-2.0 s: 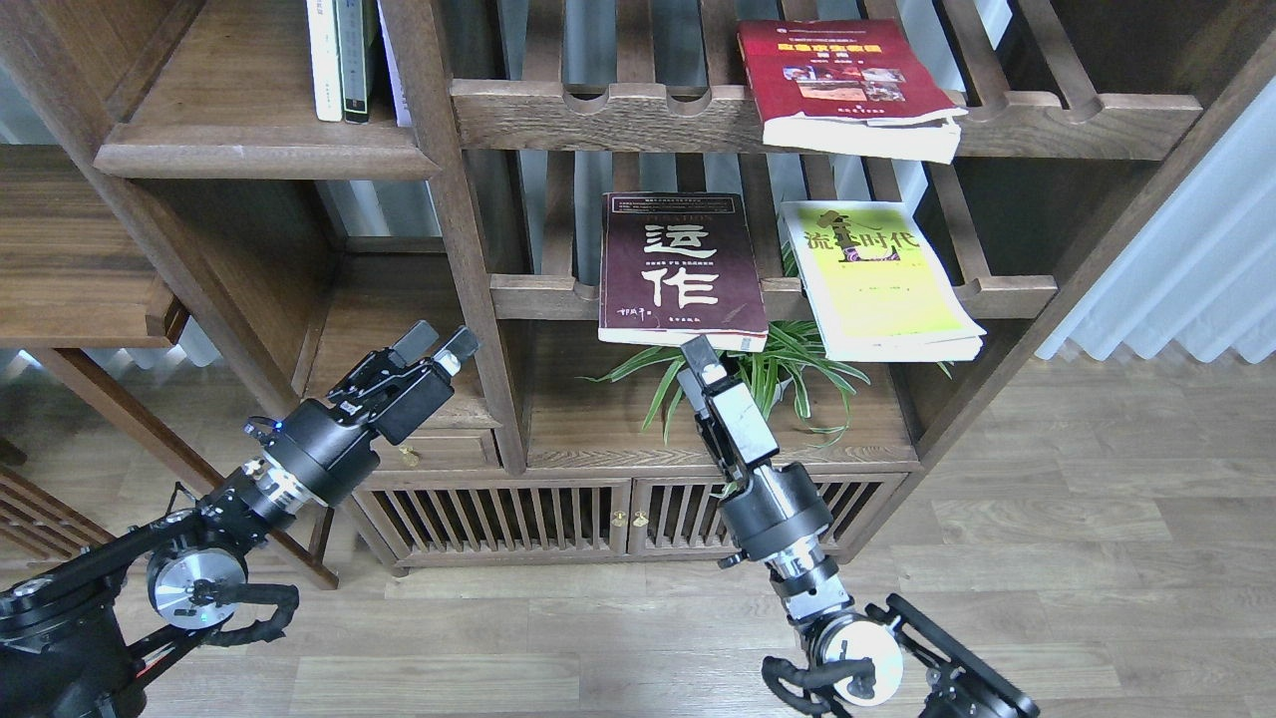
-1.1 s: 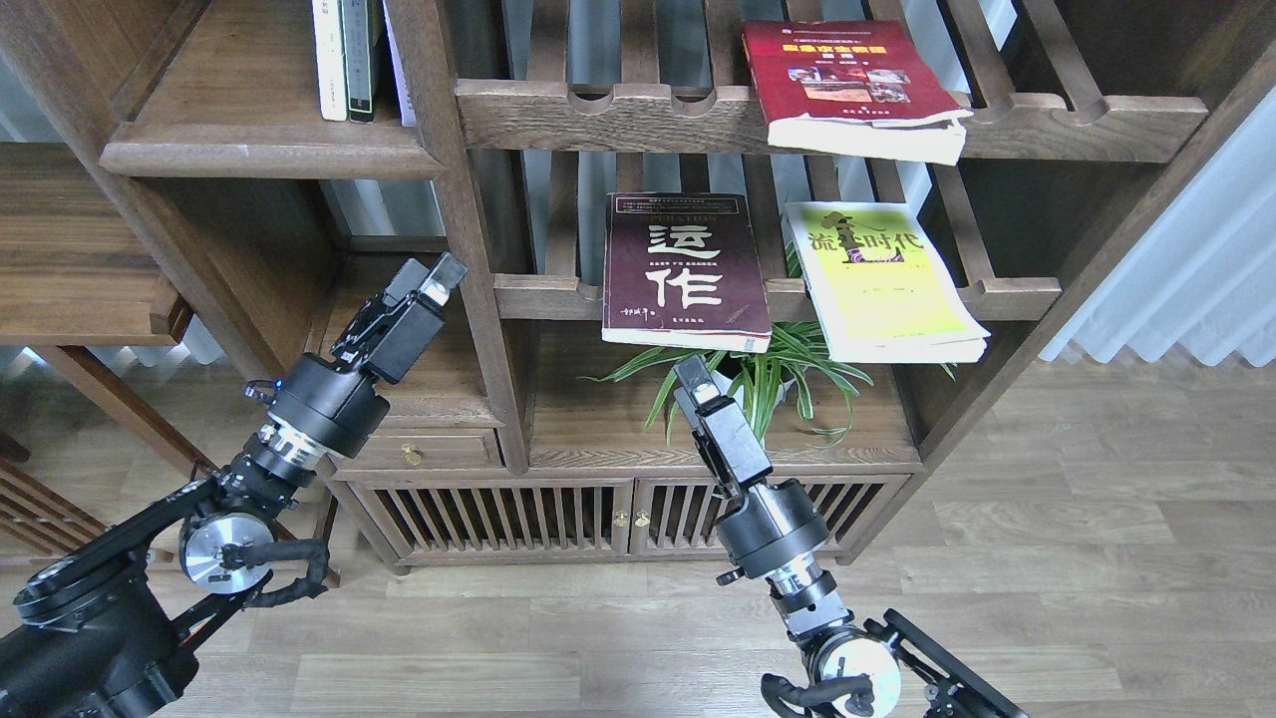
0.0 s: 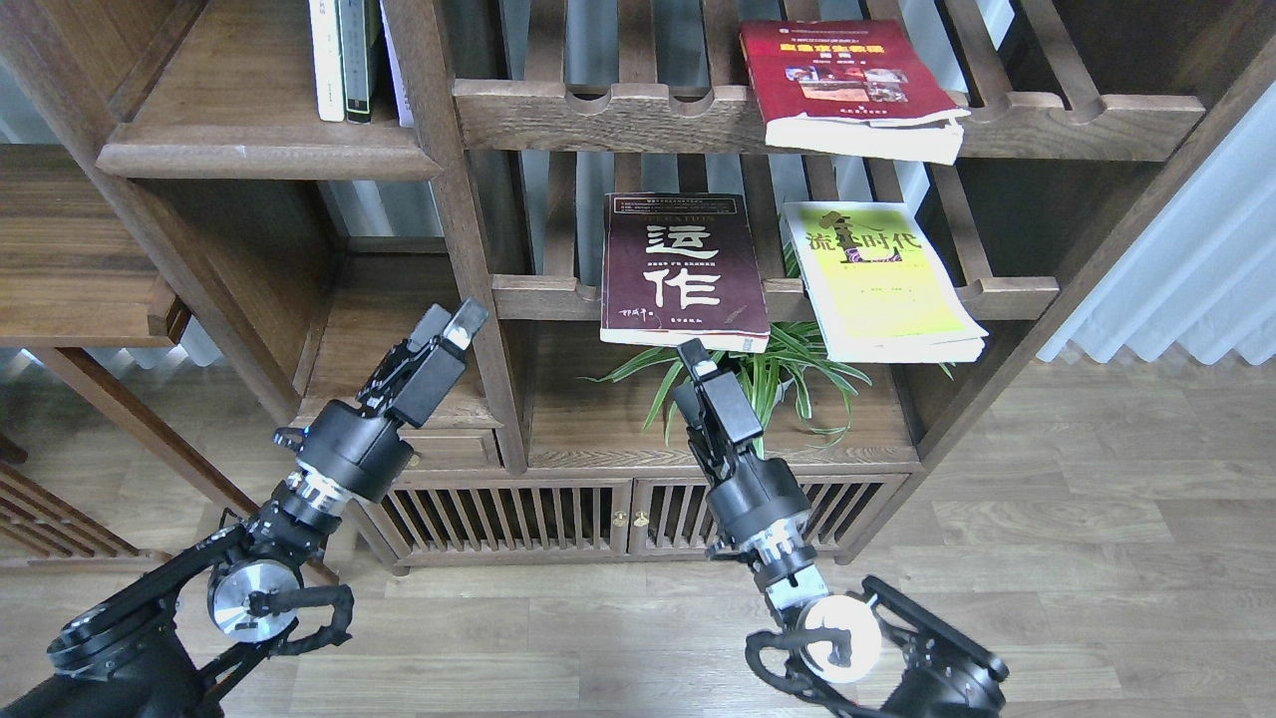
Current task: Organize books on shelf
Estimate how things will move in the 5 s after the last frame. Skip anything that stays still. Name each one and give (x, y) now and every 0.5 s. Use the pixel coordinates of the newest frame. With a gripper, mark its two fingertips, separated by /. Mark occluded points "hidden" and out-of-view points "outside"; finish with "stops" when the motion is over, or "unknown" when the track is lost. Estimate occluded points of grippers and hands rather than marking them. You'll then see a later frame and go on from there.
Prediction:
maroon book with white characters: (682, 269) (682, 269) (682, 269) (682, 269) (682, 269) (687, 256) (675, 241) (655, 238) (686, 260) (663, 340) (630, 389)
robot's left gripper: (429, 290)/(505, 354) (428, 310)/(508, 367) (459, 333)/(536, 390) (475, 343)/(552, 398) (473, 349)/(549, 404) (470, 350)/(546, 404) (435, 341)/(515, 391) (376, 317)/(463, 361) (362, 308)/(454, 352) (396, 320)/(482, 370) (461, 379)/(537, 439)
robot's right gripper: (729, 345)/(648, 379) (752, 315)/(678, 346) (758, 313)/(686, 343) (736, 307)/(675, 333) (704, 305)/(670, 321) (687, 291)/(683, 293) (669, 254)/(665, 256) (650, 266)/(645, 269) (699, 314)/(693, 316) (671, 401)/(667, 404) (639, 445)/(633, 449)

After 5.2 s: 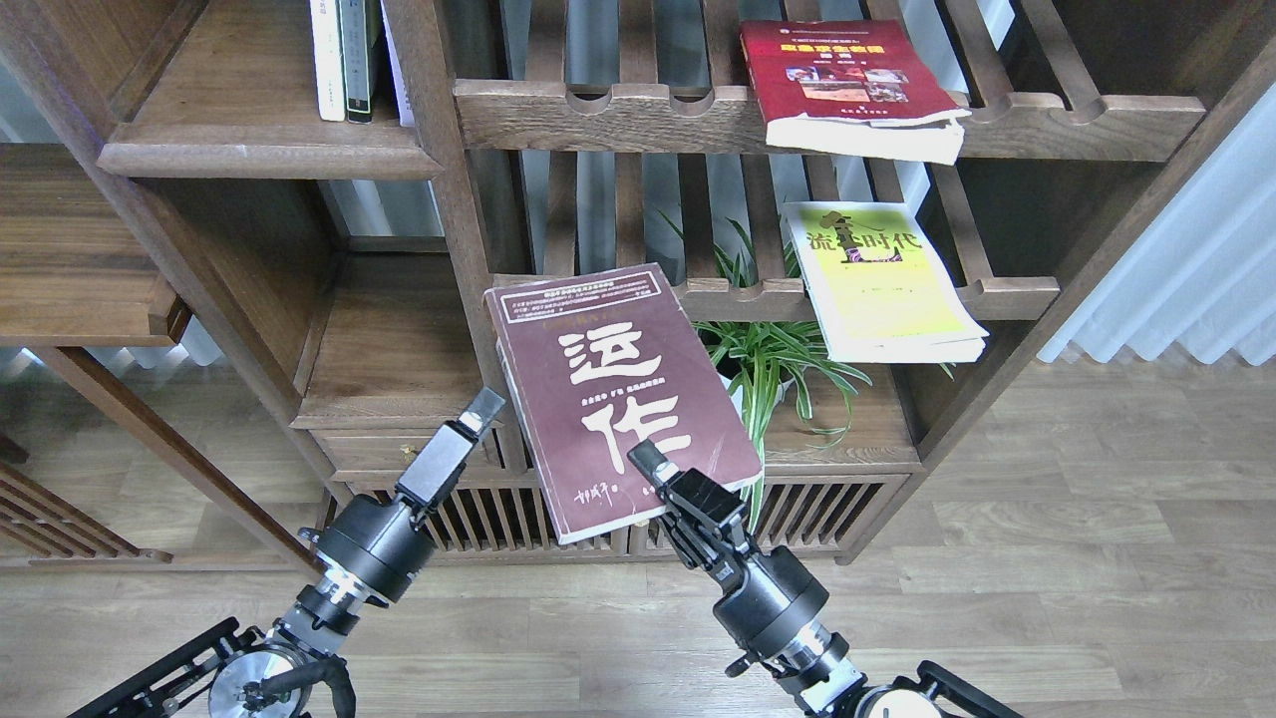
maroon book with white characters: (620, 401) (587, 438) (562, 458) (555, 454) (549, 451) (540, 446) (534, 443) (530, 448) (497, 426) (386, 357) (212, 193)
robot's left gripper: (470, 383)/(546, 444) (488, 406)/(558, 469) (519, 432)/(552, 464) (528, 455)/(533, 460) (525, 453)/(531, 458) (513, 455)/(520, 462) (512, 456)/(520, 464) (510, 452)/(519, 460) (484, 459)/(490, 469) (362, 350)/(368, 356) (199, 177)/(207, 184)
robot's right gripper: (636, 455)/(631, 460) (585, 518)/(580, 523) (573, 508)/(568, 513) (574, 506)/(565, 515) (598, 478)/(543, 532) (585, 468)/(538, 513) (602, 473)/(584, 490) (618, 473)/(566, 523) (641, 443)/(583, 493) stops

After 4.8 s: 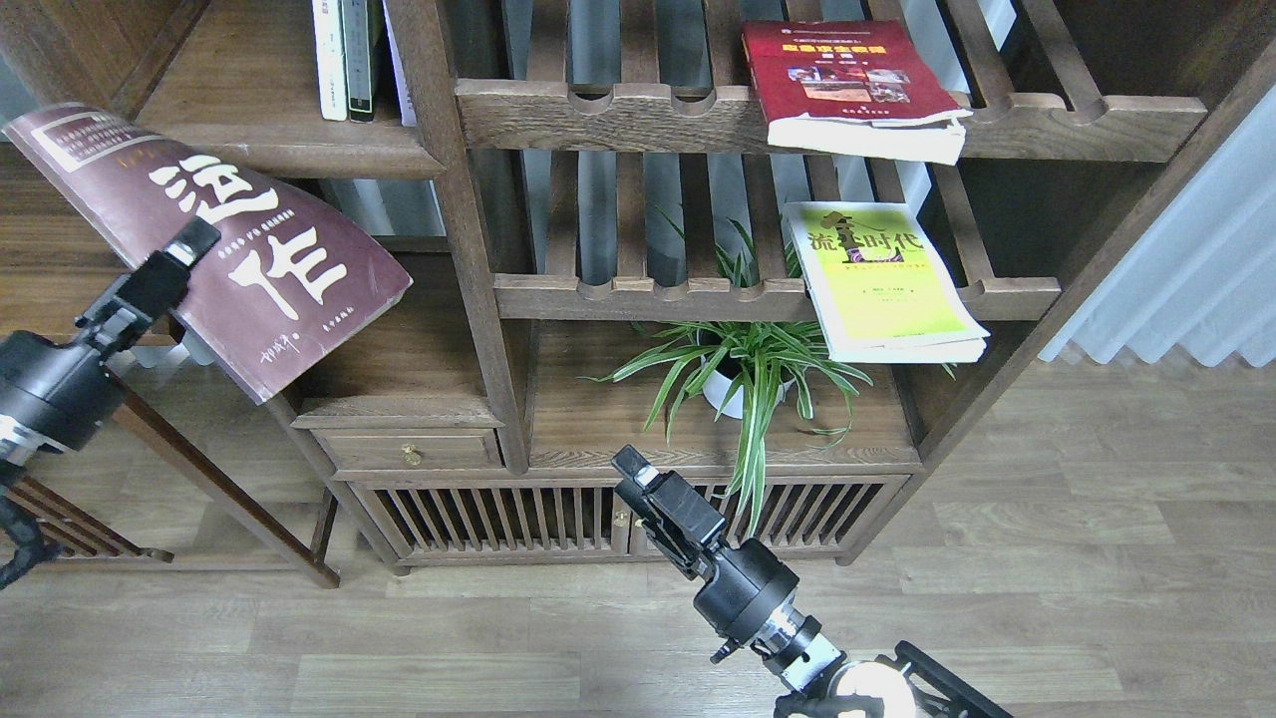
maroon book with white characters: (215, 243) (203, 83) (187, 44) (168, 36) (183, 23) (191, 15) (191, 7) (210, 4) (203, 7) (206, 18) (228, 37)
robot's left gripper: (221, 229)/(229, 235) (148, 42)/(165, 54) outside outside outside outside outside outside outside outside outside
robot's right gripper: (650, 440)/(592, 493) (651, 441)/(592, 495) (651, 440)/(592, 495) (650, 442)/(590, 497) (641, 447)/(581, 506) (642, 448)/(579, 509) (634, 441)/(573, 505) (635, 463)/(575, 528) (638, 474)/(579, 538) stops

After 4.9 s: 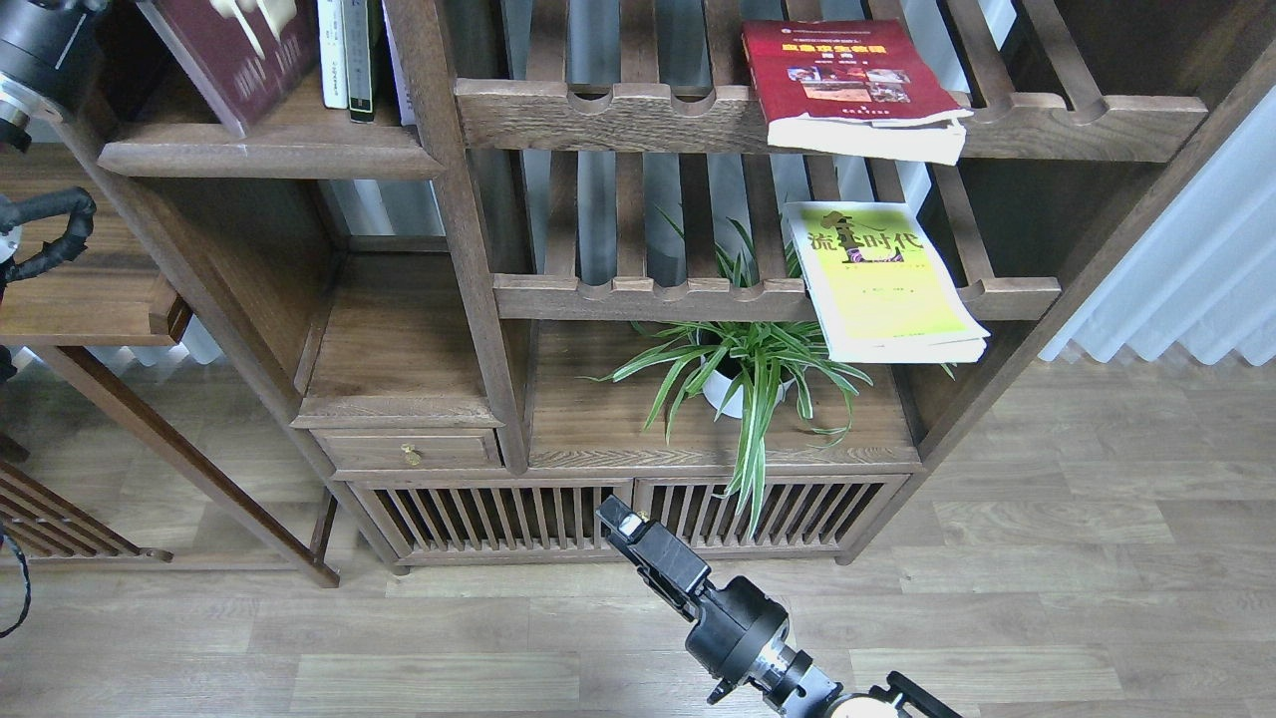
robot's left gripper: outside outside outside outside outside (510, 219)/(566, 270) (526, 301)/(585, 368) (523, 327)/(589, 406) (529, 382)/(588, 462) (563, 394)/(618, 477) (567, 392)/(623, 475)
robot's right gripper: (641, 483)/(581, 548) (644, 482)/(583, 546) (651, 469)/(589, 531) (709, 380)/(634, 429) (737, 371)/(660, 412) (820, 351)/(740, 378) (891, 350)/(808, 364) (912, 352)/(830, 362) (907, 325)/(831, 334) (913, 316)/(877, 318) (935, 307)/(929, 307)

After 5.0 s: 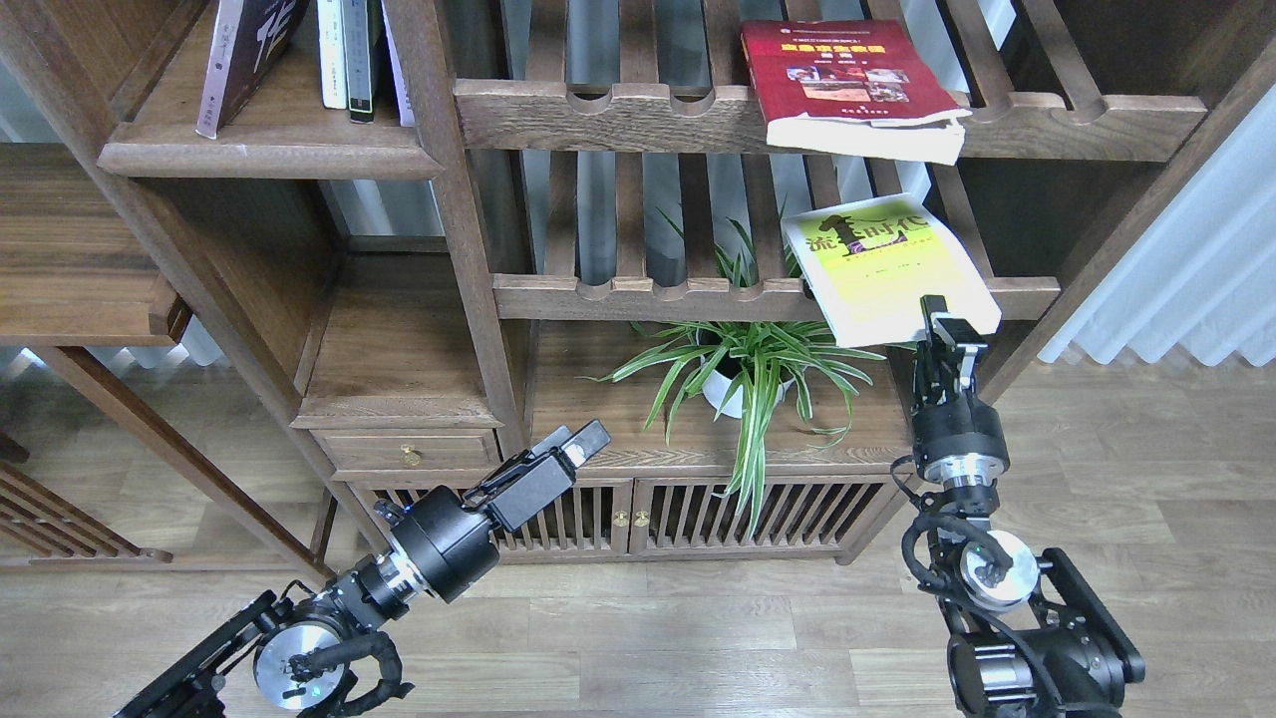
yellow book: (889, 269) (885, 307) (786, 335) (672, 361) (600, 408) (564, 434) (546, 443) (511, 449) (470, 450) (317, 333) (199, 158)
robot's left gripper: (567, 392)/(623, 475) (518, 360)/(586, 432) (470, 360)/(547, 416) (492, 391)/(568, 441) (500, 389)/(577, 436) (515, 401)/(559, 427) (539, 433)/(544, 437) (525, 433)/(531, 437) (445, 427)/(451, 431) (307, 315)/(313, 321) (122, 91)/(131, 99)
robot's right gripper: (935, 307)/(929, 307) (933, 348)/(928, 348) (823, 379)/(819, 379) (731, 394)/(726, 395) (675, 424)/(670, 426) (628, 458)/(624, 460) (628, 458)/(619, 463) (664, 436)/(608, 467) (712, 420)/(649, 450) (703, 437)/(639, 471) (701, 449)/(636, 487)

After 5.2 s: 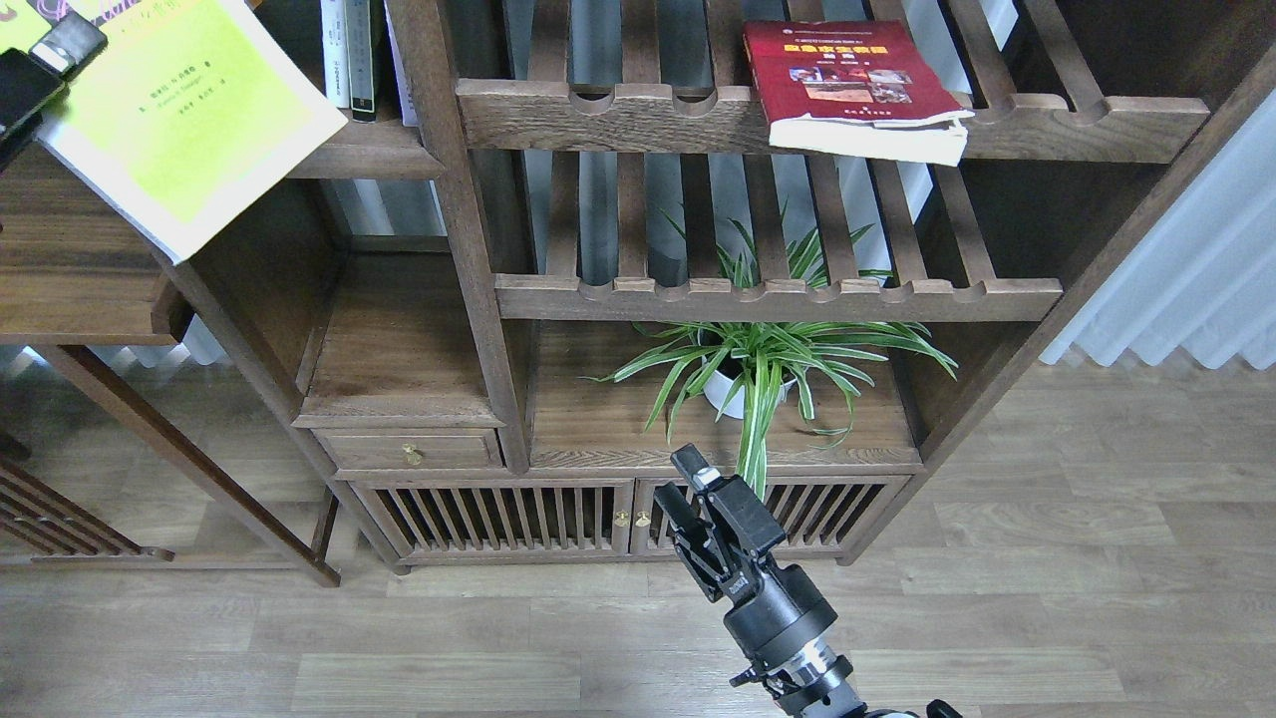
yellow book: (159, 84) (169, 34) (124, 14) (37, 6) (178, 6) (195, 4) hidden (196, 15) (171, 35) stops
robot's left gripper: (102, 25)/(112, 34) outside outside outside outside outside outside outside outside outside outside
robot's right gripper: (699, 450)/(633, 489) (707, 454)/(639, 495) (716, 441)/(648, 482) (700, 412)/(628, 454) (704, 394)/(631, 437) (709, 403)/(635, 445) (705, 416)/(631, 460) (708, 419)/(634, 462) (712, 425)/(639, 468) (741, 377)/(664, 413) (882, 290)/(795, 309)

